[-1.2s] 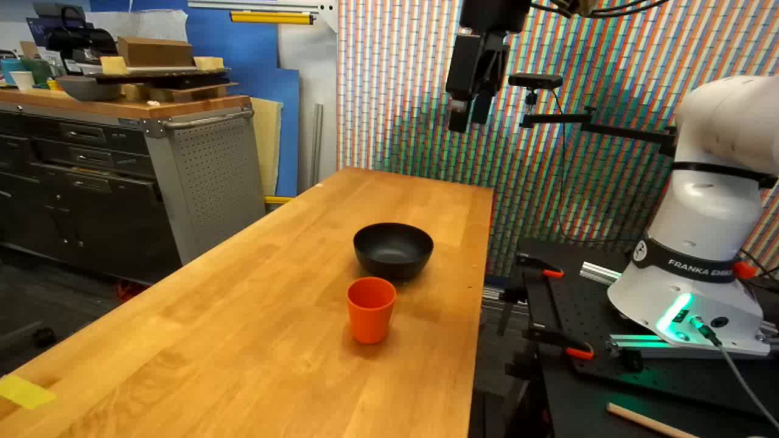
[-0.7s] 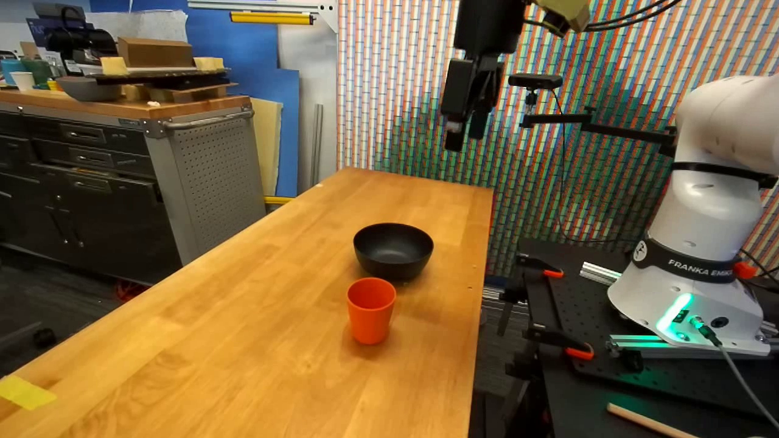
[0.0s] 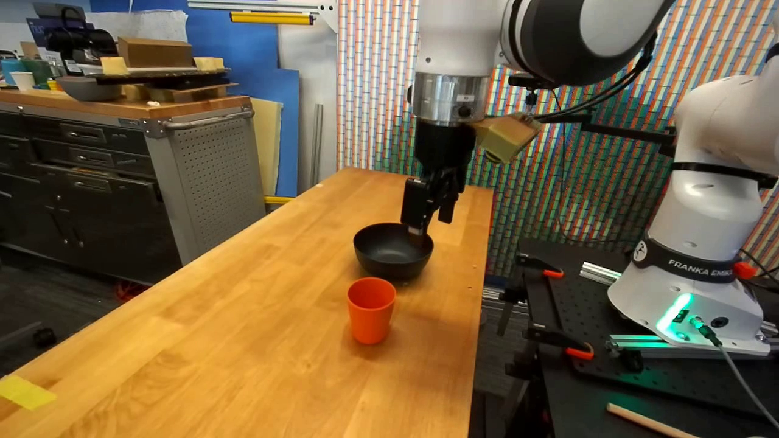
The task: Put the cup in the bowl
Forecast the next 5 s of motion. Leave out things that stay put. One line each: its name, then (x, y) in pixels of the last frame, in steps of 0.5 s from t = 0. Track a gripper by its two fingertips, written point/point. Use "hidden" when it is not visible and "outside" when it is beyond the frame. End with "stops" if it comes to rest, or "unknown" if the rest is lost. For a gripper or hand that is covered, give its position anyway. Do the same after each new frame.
orange cup: (371, 309) (371, 309) (371, 311) (365, 288) (356, 255) (350, 226) (376, 234) (402, 243) (396, 252) (400, 248) (402, 247)
gripper: (443, 220)/(418, 244) (421, 255)/(395, 283) (400, 275)/(375, 305) (384, 296)/(374, 308) (373, 291)/(371, 292) (362, 213)/(360, 214) (397, 188)/(395, 189) (423, 236)/(422, 237) (411, 251)/(405, 254) (399, 205)/(374, 214) (408, 150)/(376, 159)

